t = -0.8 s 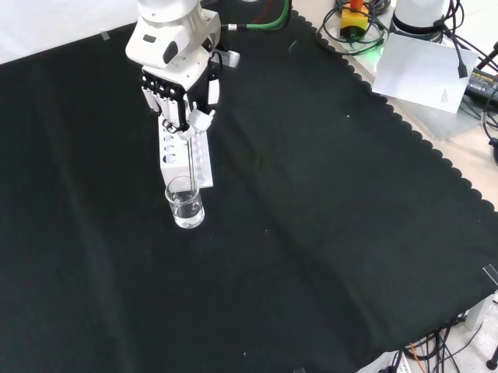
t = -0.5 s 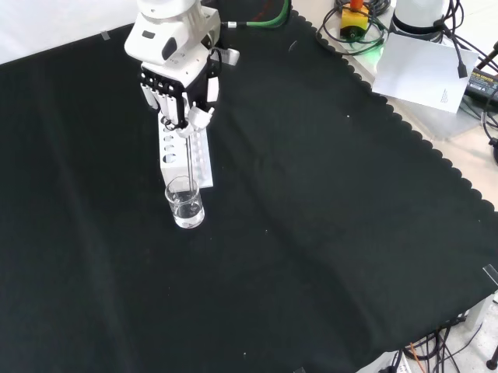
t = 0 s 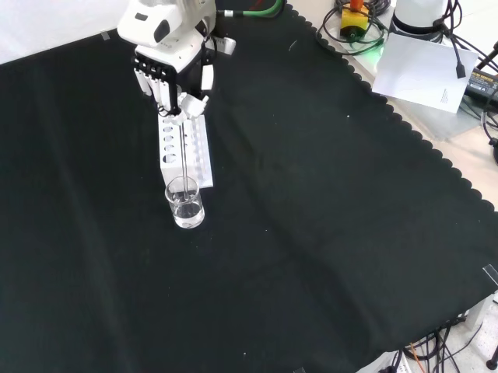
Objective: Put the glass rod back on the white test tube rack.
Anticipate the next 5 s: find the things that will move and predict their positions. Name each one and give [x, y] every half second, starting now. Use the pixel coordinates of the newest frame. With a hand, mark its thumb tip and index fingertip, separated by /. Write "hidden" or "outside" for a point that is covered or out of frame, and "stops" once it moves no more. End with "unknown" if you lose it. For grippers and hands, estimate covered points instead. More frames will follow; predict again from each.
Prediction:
glass rod: [184, 156] [181, 132] [177, 109] [167, 81] [159, 57] [165, 48] [171, 54] [167, 64] [160, 72] [157, 76] [158, 71]
white five-fingered robot hand: [186, 112]/[177, 119] [186, 86]/[177, 92] [183, 60]/[173, 65] [172, 33]/[162, 37] [165, 10]/[155, 14] [170, 4]/[160, 5] [175, 11]/[164, 14] [171, 20]/[160, 24] [162, 28]/[152, 32] [159, 33]/[150, 37] [161, 29]/[151, 33]

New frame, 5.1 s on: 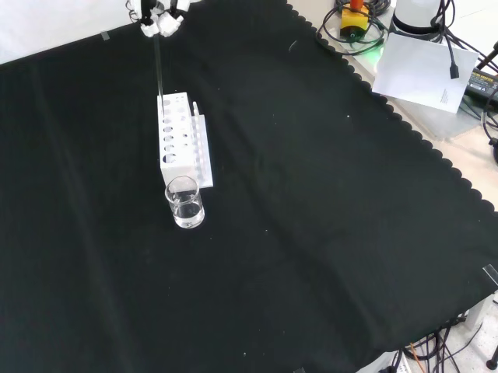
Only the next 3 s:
glass rod: [159, 70] [163, 78] [163, 90] [165, 94] [166, 99] [168, 103] [169, 106]
white five-fingered robot hand: [162, 27]/[151, 31] [165, 34]/[155, 38] [164, 48]/[153, 53] [167, 53]/[156, 58] [169, 58]/[159, 64] [171, 63]/[160, 68] [174, 66]/[158, 72]

